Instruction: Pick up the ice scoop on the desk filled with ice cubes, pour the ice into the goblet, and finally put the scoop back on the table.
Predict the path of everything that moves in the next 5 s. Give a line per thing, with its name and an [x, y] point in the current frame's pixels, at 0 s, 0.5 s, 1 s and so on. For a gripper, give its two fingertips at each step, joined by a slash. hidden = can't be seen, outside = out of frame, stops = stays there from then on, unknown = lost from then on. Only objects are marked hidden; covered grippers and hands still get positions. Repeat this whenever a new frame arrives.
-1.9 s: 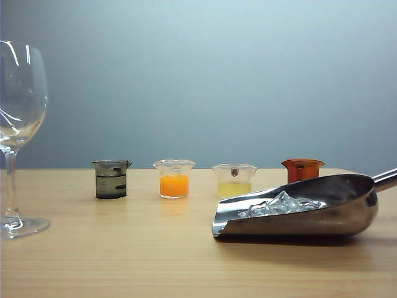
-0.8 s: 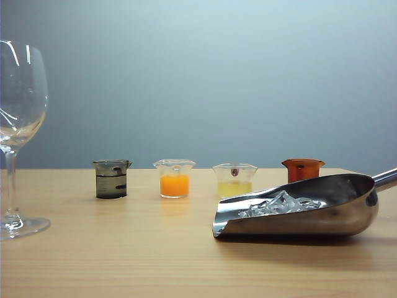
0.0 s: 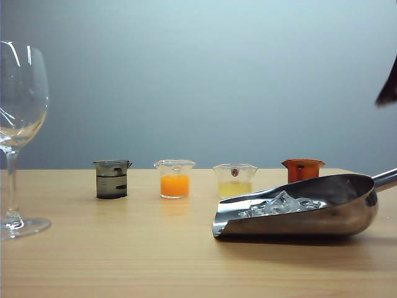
metal ice scoop: [305, 207] [305, 207] [305, 207] [305, 207] [305, 207] [306, 207] [308, 207] [288, 182] [242, 113] [211, 64] [161, 33]
pile of clear ice cubes: [282, 209] [282, 209] [282, 209] [282, 209] [282, 209] [282, 209] [283, 209] [262, 182] [228, 119] hidden hidden
robot's right gripper: [385, 94]/[387, 96] outside outside outside outside [382, 158]/outside [395, 172]/outside [377, 167]/[380, 175] [303, 101]/[305, 107] [277, 49]/[279, 55] [214, 49]/[215, 55]

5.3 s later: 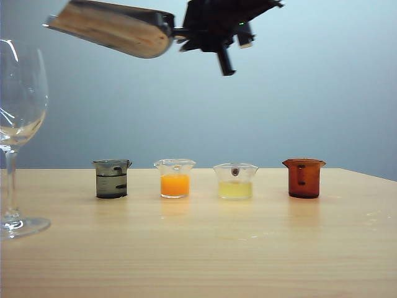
metal ice scoop: [119, 29] [98, 32] [97, 35] [97, 32] [95, 27] [86, 33] [86, 34] [145, 23] [245, 47] [394, 120] [392, 180]
pile of clear ice cubes: hidden hidden hidden hidden hidden [38, 31] [17, 109] [17, 113] stops
robot's right gripper: [180, 45]/[182, 51] [159, 48]/[160, 54] [159, 48]/[160, 54] [157, 42]/[160, 47] [153, 26]/[155, 32] [145, 30]/[147, 35] [144, 30]/[146, 35] [150, 30]/[152, 36] [298, 2]/[301, 7] outside outside

